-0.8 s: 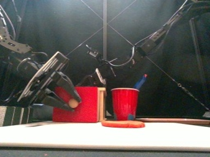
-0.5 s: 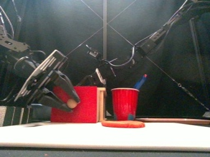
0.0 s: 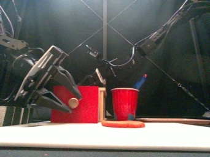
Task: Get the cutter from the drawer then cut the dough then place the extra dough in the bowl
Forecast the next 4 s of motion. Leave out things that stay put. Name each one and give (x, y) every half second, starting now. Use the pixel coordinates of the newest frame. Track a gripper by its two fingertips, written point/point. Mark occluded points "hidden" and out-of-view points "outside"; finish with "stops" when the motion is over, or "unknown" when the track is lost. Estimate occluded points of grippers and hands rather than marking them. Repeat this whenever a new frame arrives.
robot's left gripper: (61, 107)/(75, 88) (57, 103)/(71, 82) (44, 85)/(55, 62) (53, 50)/(51, 24) (59, 39)/(50, 16) (59, 34)/(47, 15) (56, 34)/(44, 15) (55, 36)/(43, 18) (54, 40)/(44, 22)
robot's right gripper: (78, 91)/(78, 91) (78, 91)/(78, 91) (78, 91)/(78, 91) (77, 75)/(77, 75) (85, 75)/(85, 75) (84, 74)/(88, 80) (78, 82)/(83, 87) (80, 91)/(84, 94) (78, 88)/(80, 90)

